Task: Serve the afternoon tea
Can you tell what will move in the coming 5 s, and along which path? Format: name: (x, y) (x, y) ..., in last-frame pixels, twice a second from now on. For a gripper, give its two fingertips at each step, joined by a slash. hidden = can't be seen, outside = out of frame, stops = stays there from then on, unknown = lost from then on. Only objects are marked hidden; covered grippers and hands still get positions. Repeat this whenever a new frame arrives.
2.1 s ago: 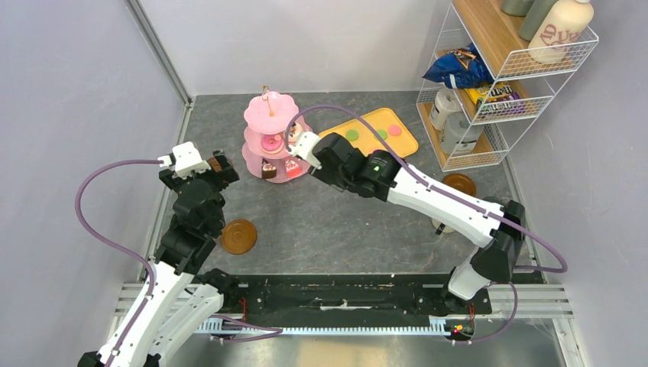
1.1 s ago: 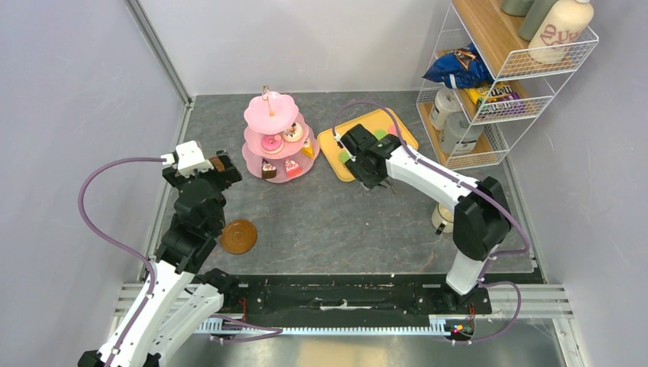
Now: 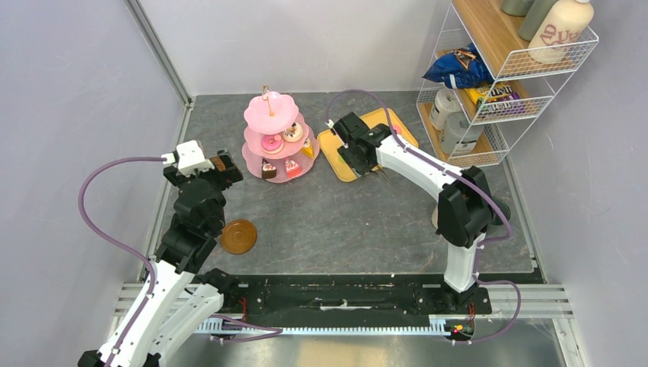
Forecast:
metal tongs: (359, 162) (359, 165) (358, 165) (354, 163) (352, 161) (354, 165) (357, 162) (360, 156) (356, 125) (333, 121) (310, 117)
green macaron: hidden hidden (341, 157) (341, 157) (341, 157) (340, 158) (342, 154) (343, 147) (337, 104) (312, 101) (287, 98)
robot's right gripper: (363, 172)/(374, 164) (361, 176)/(373, 168) (360, 176)/(372, 168) (358, 174)/(369, 166) (356, 173)/(367, 165) (357, 178)/(368, 170) (362, 177)/(370, 171) (363, 167)/(372, 162) (356, 132)/(365, 128) (330, 118)/(339, 113) (298, 127)/(306, 120)

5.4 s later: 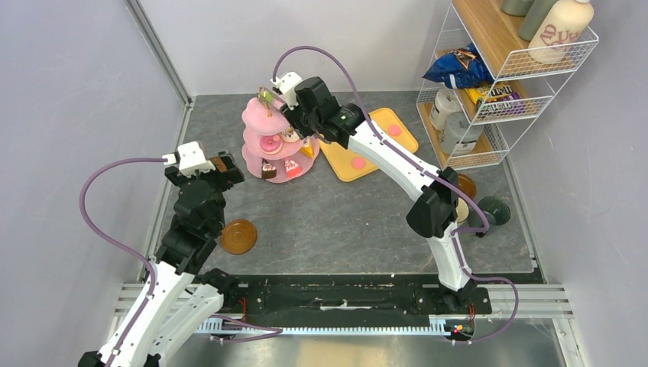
metal tongs: (290, 114) (290, 114) (293, 113) (312, 118) (347, 131) (369, 142) (369, 149) (368, 155) (368, 151) (368, 149) (359, 140)
green macaron: hidden hidden hidden hidden hidden (351, 135) (351, 135) (351, 135) (351, 135) (352, 132) (343, 120)
robot's right gripper: (294, 126)/(302, 119) (294, 125)/(304, 115) (302, 128)/(312, 118) (325, 117)/(337, 109) (361, 139)/(374, 134) (363, 150)/(376, 146) (364, 156)/(377, 151) (366, 164)/(378, 160) stops

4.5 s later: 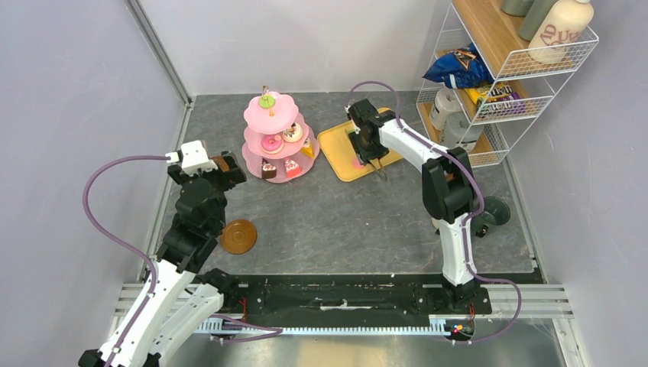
metal tongs: (368, 149) (359, 140) (350, 131) (340, 123) (323, 119) (313, 122) (310, 126) (308, 126) (324, 121) (361, 121) (393, 133)
green macaron: (352, 132) (343, 120) (333, 108) (321, 98) (298, 95) (287, 100) (284, 107) (282, 109) stops
robot's right gripper: (365, 163)/(377, 159) (368, 163)/(376, 159) (366, 149)/(375, 145) (337, 131)/(346, 125) (321, 131)/(330, 123) (313, 133)/(323, 125) (309, 135)/(319, 126) (307, 135)/(318, 124) (318, 133)/(330, 122) (370, 126)/(385, 120) (390, 141)/(405, 138)

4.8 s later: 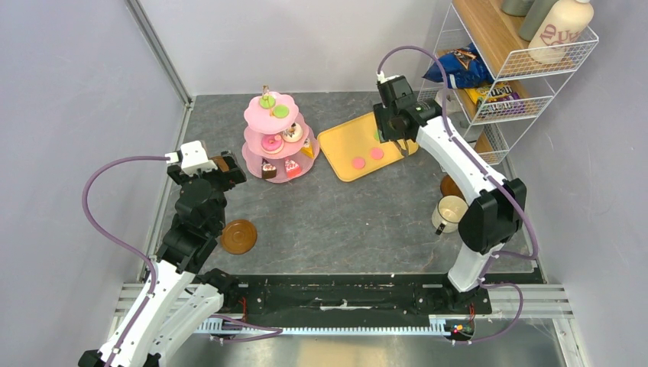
metal tongs: (393, 130) (392, 140) (388, 145) (386, 144) (373, 140) (351, 135) (330, 130) (309, 131) (288, 135) (278, 134) (276, 131)
green macaron: (381, 134) hidden hidden hidden hidden hidden (298, 99) (283, 104) (264, 111) (255, 111) (253, 108)
robot's right gripper: (386, 137)/(401, 133) (387, 155)/(402, 152) (384, 160)/(399, 157) (382, 157)/(395, 154) (383, 156)/(393, 153) (369, 139)/(379, 135) (332, 138)/(342, 131) (298, 142)/(307, 134) (290, 147)/(299, 139) (282, 143)/(291, 134) (282, 139)/(292, 130)

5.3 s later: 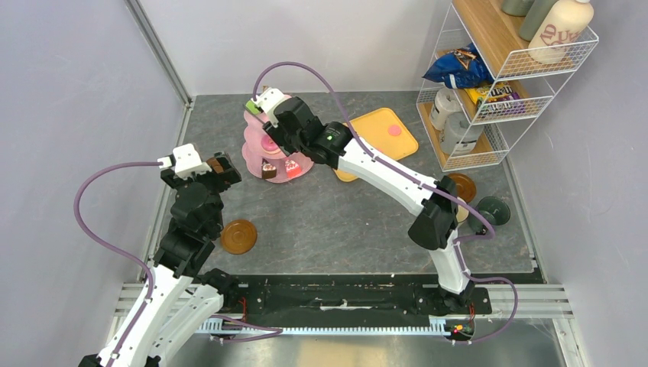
metal tongs: (275, 130) (275, 135) (278, 136) (282, 136) (322, 146) (370, 158) (371, 169) (372, 174) (373, 172) (364, 153) (343, 141)
pink macaron: hidden hidden hidden hidden hidden (358, 162) (358, 162) hidden hidden (339, 119) (322, 119)
robot's right gripper: (281, 140)/(291, 130) (280, 143)/(291, 133) (282, 148)/(292, 137) (294, 146)/(305, 135) (341, 149)/(354, 140) (368, 169)/(382, 164) (368, 183)/(381, 178) (368, 187)/(382, 182) (372, 186)/(382, 183) (368, 161)/(377, 157) (336, 139)/(346, 134)

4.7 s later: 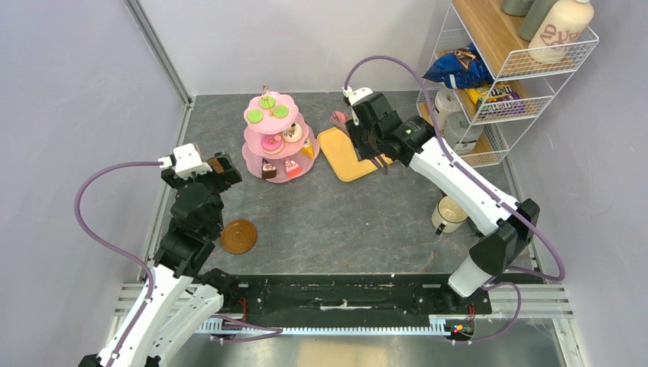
metal tongs: (358, 142) (332, 140) (306, 139) (294, 137) (316, 136) (378, 133) (368, 142) (358, 152) (358, 158) stops
pink macaron: (339, 119) (311, 119) (282, 120) (268, 122) stops
robot's right gripper: (357, 151)/(367, 146) (320, 139)/(330, 133) (300, 148)/(309, 141) (294, 149)/(306, 140) (302, 147)/(314, 137) (366, 134)/(380, 129) (361, 149)/(374, 146) (353, 161)/(367, 159) (350, 159)/(371, 155) (370, 135)/(396, 133) (415, 150)/(449, 148)

